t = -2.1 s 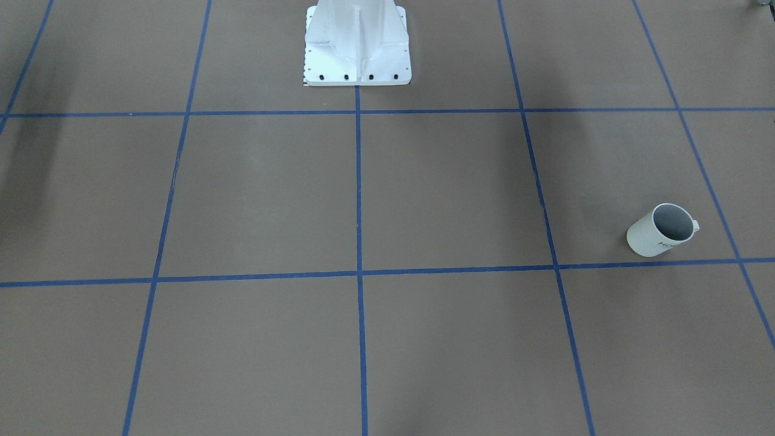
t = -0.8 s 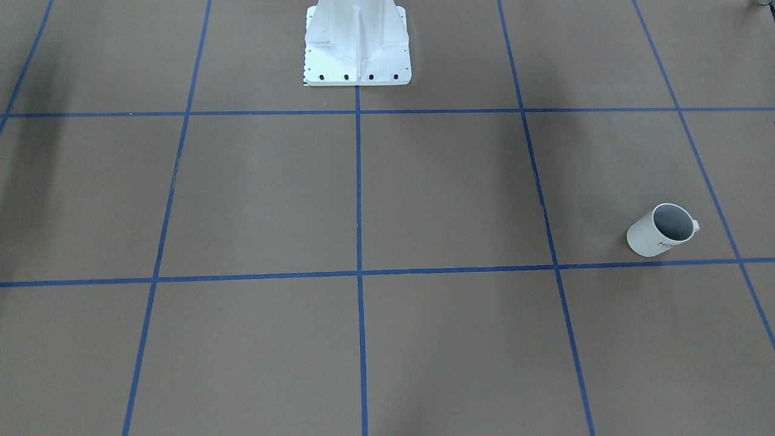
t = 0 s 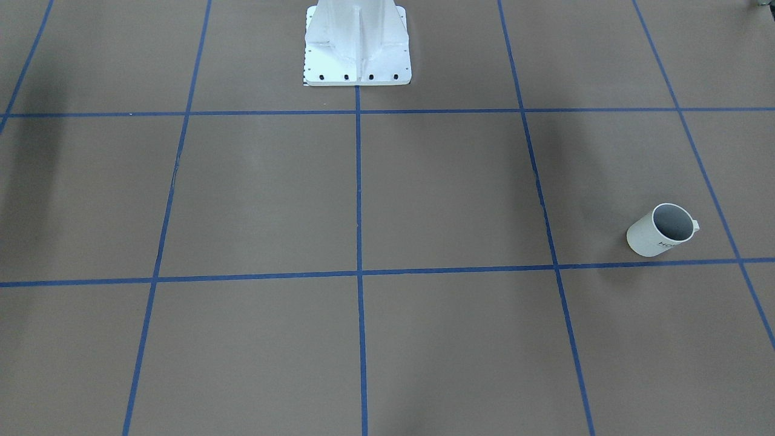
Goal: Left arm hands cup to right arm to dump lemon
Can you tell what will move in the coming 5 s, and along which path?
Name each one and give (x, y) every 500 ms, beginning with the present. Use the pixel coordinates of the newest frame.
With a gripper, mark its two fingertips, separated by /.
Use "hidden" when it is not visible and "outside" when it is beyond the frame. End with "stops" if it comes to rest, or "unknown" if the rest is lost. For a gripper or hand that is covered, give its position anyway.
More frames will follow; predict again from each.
white HOME mug: (661, 230) (661, 230) (661, 230) (661, 230) (661, 230) (661, 229) (658, 225) (652, 222) (635, 225) (607, 235) (570, 249)
robot's left gripper: outside outside/(766, 185) (750, 203)/(710, 201) (723, 204)/(687, 209) (707, 206)/(679, 211) (697, 209)/(678, 212) (687, 210)/(677, 212) (679, 209)/(677, 209) (662, 209)/(660, 209) (640, 229)/(638, 229) (607, 242)/(605, 242)
robot's right gripper: outside outside outside outside outside outside outside (0, 218)/outside (20, 219)/outside (65, 227)/(7, 259) (165, 244)/(105, 278)

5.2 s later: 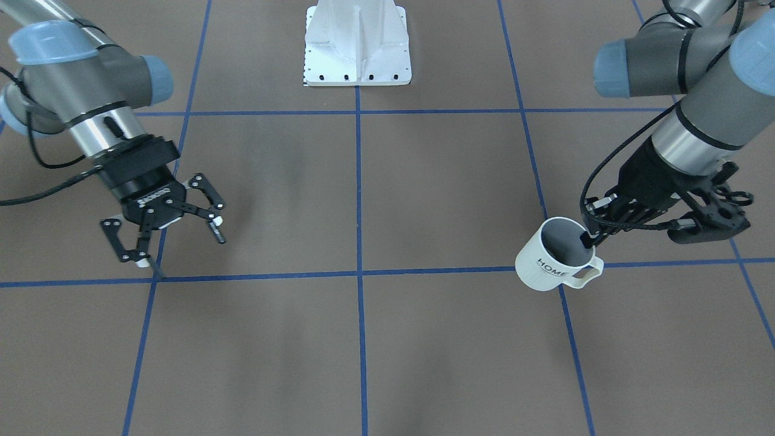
white HOME mug: (556, 254) (502, 245) (447, 235) (410, 226) (392, 216) (384, 212) (379, 209) (374, 206) (369, 202) (366, 200) (363, 198)
yellow-green lemon: hidden hidden hidden (403, 230) (385, 220) (377, 216) (371, 212) (367, 209) (362, 205) (358, 203) (356, 201)
robot's left gripper: (584, 243)/(582, 243) (511, 236)/(509, 237) (459, 224)/(457, 224) (440, 213)/(437, 213) (421, 204)/(419, 204) (415, 201)/(413, 201) (408, 198)/(406, 198) (406, 196)/(404, 196) (401, 192)/(398, 192) (392, 187)/(390, 187) (390, 184)/(388, 185)
robot's right gripper: (221, 245)/(165, 278) (317, 229)/(270, 260) (369, 202)/(325, 231) (375, 199)/(334, 230) (381, 194)/(340, 226) stops

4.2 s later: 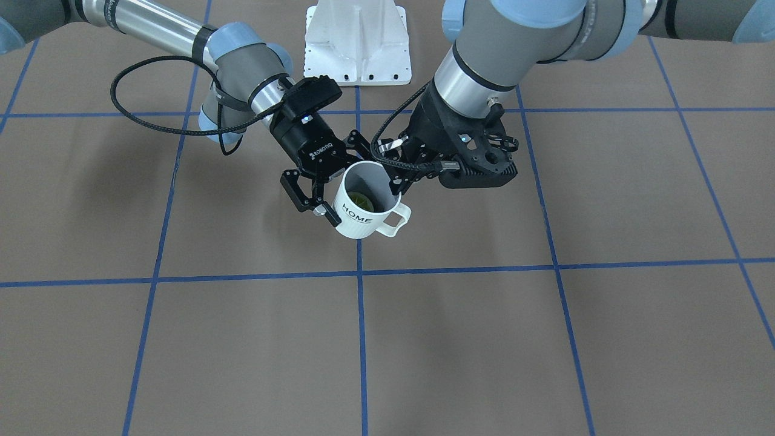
white HOME mug: (367, 201) (365, 199) (362, 197) (360, 195) (357, 196) (283, 201) (192, 207) (100, 213) (14, 171) hidden hidden
yellow-green lemon: (360, 203) (357, 202) (355, 200) (353, 199) (349, 200) (281, 204) (196, 210) (111, 215) hidden hidden hidden
robot's left gripper: (397, 190)/(394, 190) (391, 186)/(389, 186) (389, 184)/(387, 184) (393, 181)/(382, 181) (425, 180)/(377, 179) (504, 191)/(448, 191) (642, 203)/(585, 195) (739, 208)/(679, 193) stops
robot's right gripper: (381, 195)/(340, 225) (381, 195)/(340, 225) (381, 195)/(340, 225) (379, 200)/(341, 226) (376, 201)/(339, 228) (352, 216)/(309, 243) (254, 244)/(200, 268) (144, 223)/(86, 243) (35, 168)/outside outside outside

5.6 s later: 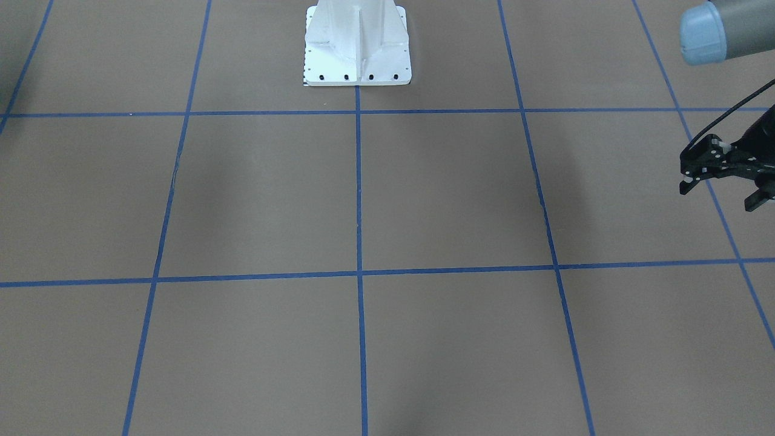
robot's right gripper: outside outside outside outside outside outside outside outside outside outside (27, 236)/outside

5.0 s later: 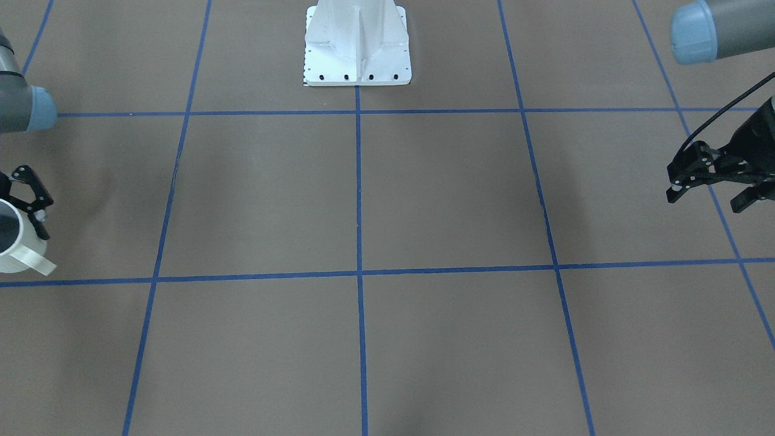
white HOME mug: (10, 239) (157, 245) (270, 247) (308, 240) (346, 232) (376, 224) (379, 216) (382, 207) stops
robot's left gripper: (729, 208)/(669, 198) (645, 204)/(591, 199) (556, 194)/(509, 195) (504, 181)/(458, 187) (483, 183)/(436, 191) (461, 188)/(415, 194) (437, 190)/(406, 192) (425, 190)/(403, 192) (421, 190)/(402, 191) (419, 190)/(403, 191) (414, 191)/(408, 191)
robot's right gripper: (39, 240)/outside (190, 269)/(134, 295) (305, 254)/(254, 273) (364, 241)/(316, 253) (386, 246)/(340, 257) (393, 240)/(346, 251) (397, 228)/(351, 237) (399, 221)/(354, 229) stops

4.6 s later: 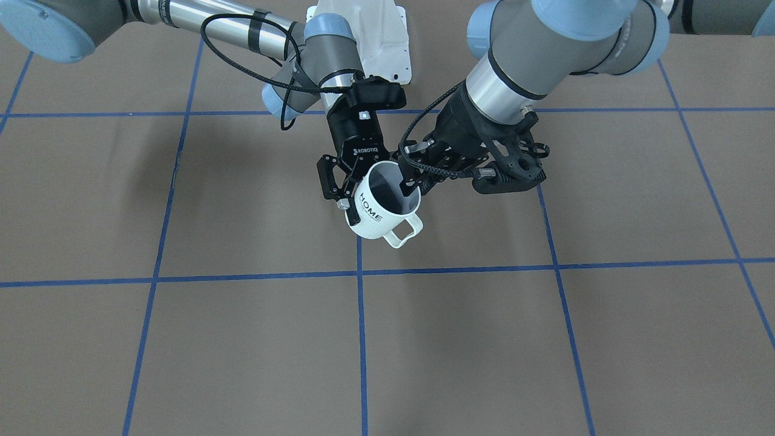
white HOME mug: (384, 202) (384, 202) (383, 202) (383, 206) (387, 216) (391, 226) (420, 238) (470, 246) (544, 237) (603, 230) (629, 226)
robot's left gripper: (419, 190)/(403, 191) (413, 191)/(410, 191) (413, 192)/(411, 192) (411, 195)/(410, 195) (406, 203)/(404, 204) (417, 214)/(415, 214) (439, 227)/(437, 228) (499, 236)/(497, 237) (568, 230)/(566, 230) (637, 222)/(635, 222) (664, 220)/(662, 220)
robot's right gripper: (402, 218)/(357, 226) (403, 215)/(356, 224) (398, 211)/(346, 220) (395, 196)/(345, 206) (397, 178)/(348, 187) (384, 151)/(332, 162) (358, 164)/(301, 177) (316, 221)/(254, 239) (254, 264)/(189, 280) (186, 262)/(124, 277) (103, 257)/(37, 275)

